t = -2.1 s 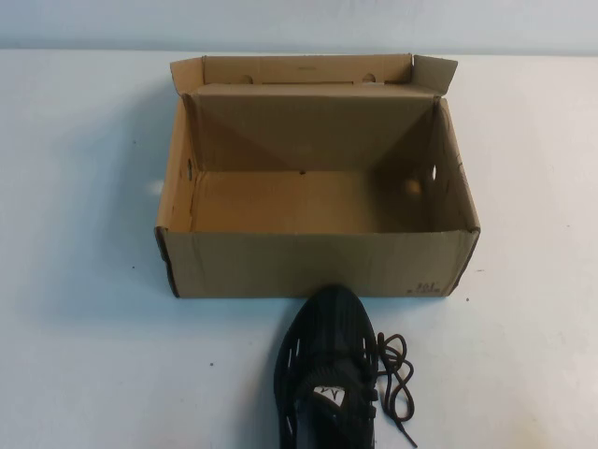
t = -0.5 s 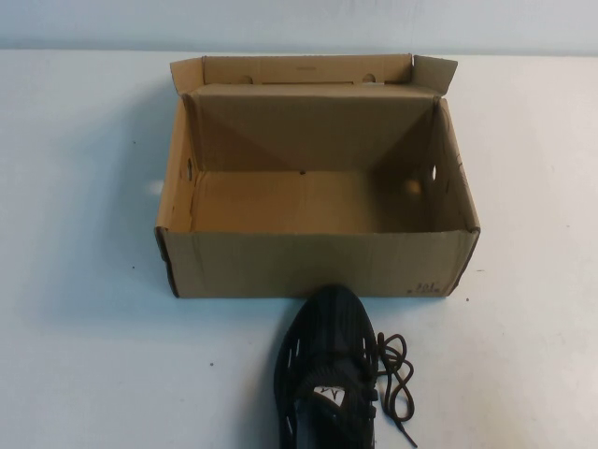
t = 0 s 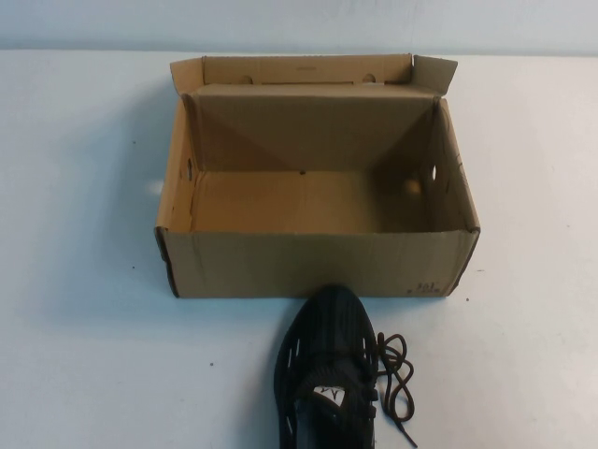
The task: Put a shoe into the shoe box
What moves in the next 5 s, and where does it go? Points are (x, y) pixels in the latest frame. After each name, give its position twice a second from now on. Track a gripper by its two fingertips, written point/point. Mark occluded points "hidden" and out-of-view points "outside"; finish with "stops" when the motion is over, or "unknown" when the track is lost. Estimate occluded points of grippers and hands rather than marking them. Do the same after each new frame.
black sneaker: (327, 382) (327, 382) (327, 382) (327, 382) (327, 382) (327, 382) (327, 382) (330, 381) (338, 379) (341, 377) (344, 376)
robot's right gripper: outside outside outside outside (563, 281)/(564, 280) (439, 371)/(451, 354) (364, 410)/(385, 369) (326, 416)/(348, 379) (338, 392)/(357, 359) (323, 383)/(344, 348) (334, 385)/(352, 352)

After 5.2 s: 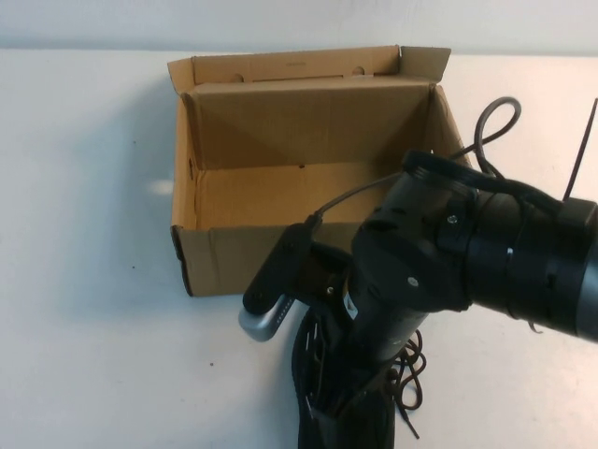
black sneaker: (346, 375) (354, 382) (185, 379) (197, 310) (209, 241) (216, 206) (214, 220) (191, 201) (207, 203) (217, 220) (228, 237)
robot's left gripper: outside outside outside outside/(38, 358) (43, 188)/(111, 280) (93, 162)/(153, 246) (101, 160)/(159, 245) (119, 178)/(169, 261) (149, 190)/(182, 234) (160, 195)/(164, 200) (164, 204)/(167, 209)
robot's right gripper: (345, 371)/(354, 355) (359, 382)/(360, 380) (234, 309)/(235, 308) (226, 184)/(228, 183) (266, 120)/(267, 120) (260, 122)/(261, 122) (240, 154)/(241, 153) (224, 138)/(225, 138) (215, 135)/(216, 135) (220, 132)/(221, 132) (200, 130)/(229, 116)

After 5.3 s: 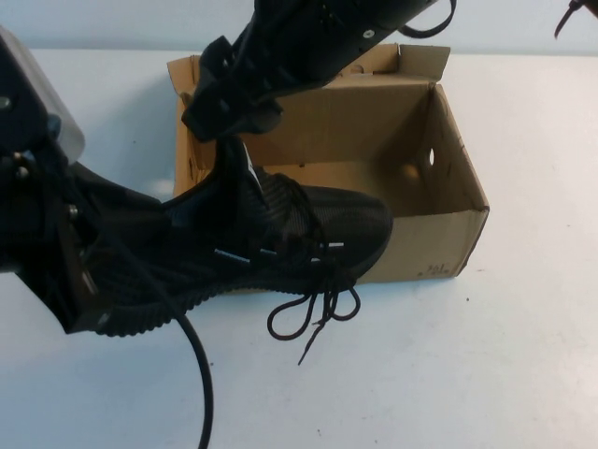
black sneaker: (234, 247) (238, 219) (241, 269) (254, 280) (254, 278) (254, 276) (261, 263) (295, 201) (329, 139) (303, 131) (301, 100)
robot's left gripper: (161, 213)/(164, 217) (159, 186)/(162, 191) (172, 228)/(174, 233) (182, 233)/(184, 238) (185, 231)/(187, 236) (185, 227)/(186, 232) (184, 211)/(190, 225) (166, 150)/(206, 220) (128, 121)/(181, 185) (101, 147)/(155, 204) (100, 147)/(155, 203)
robot's right gripper: (201, 128)/(246, 93) (302, 76)/(321, 8) (330, 242)/(333, 174) (298, 271)/(306, 202) (277, 282)/(286, 214) (281, 248)/(282, 243) (283, 243)/(284, 238) (322, 220)/(322, 216) (335, 111)/(336, 107) (304, 107)/(305, 104) (297, 52)/(298, 49)

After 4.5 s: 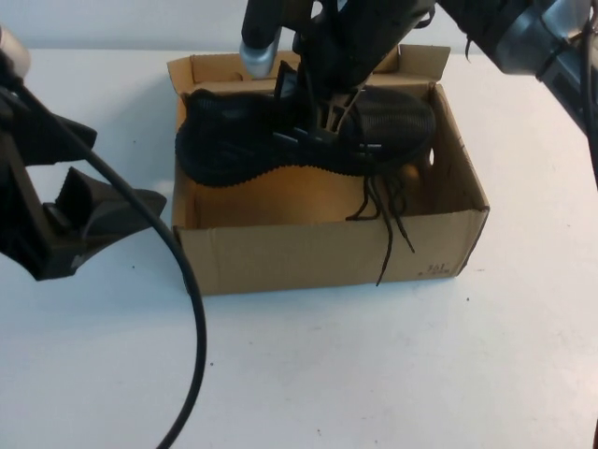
black sneaker: (303, 131) (301, 100) (297, 121) (305, 139) (316, 154) (317, 164) (320, 169) stops
robot's left gripper: (101, 147)/(155, 204) (100, 147)/(155, 203) (100, 148)/(155, 204) (101, 149)/(155, 205) (101, 149)/(155, 205) (101, 150)/(155, 206) (105, 166)/(139, 203) (52, 183)/(53, 184) outside (16, 293)/(17, 293) (20, 292)/(20, 292)
robot's right gripper: (304, 107)/(305, 104) (297, 52)/(298, 49) (302, 101)/(303, 98) (311, 122)/(311, 119) (317, 134)/(318, 131) (309, 127)/(317, 109) (323, 48)/(326, 44) outside outside outside outside

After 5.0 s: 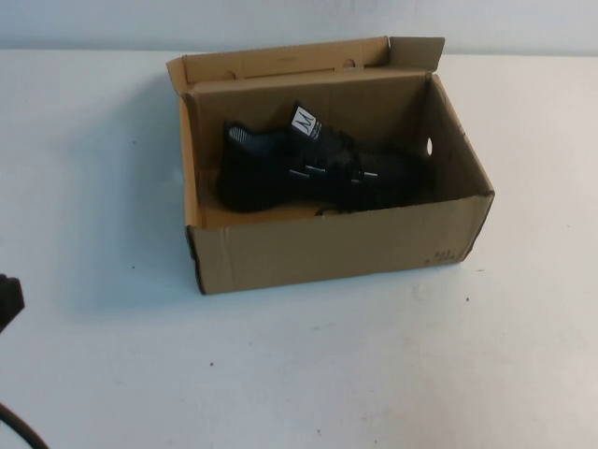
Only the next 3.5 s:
robot's left gripper: (20, 292)/(20, 292) (14, 308)/(14, 308) outside outside stops

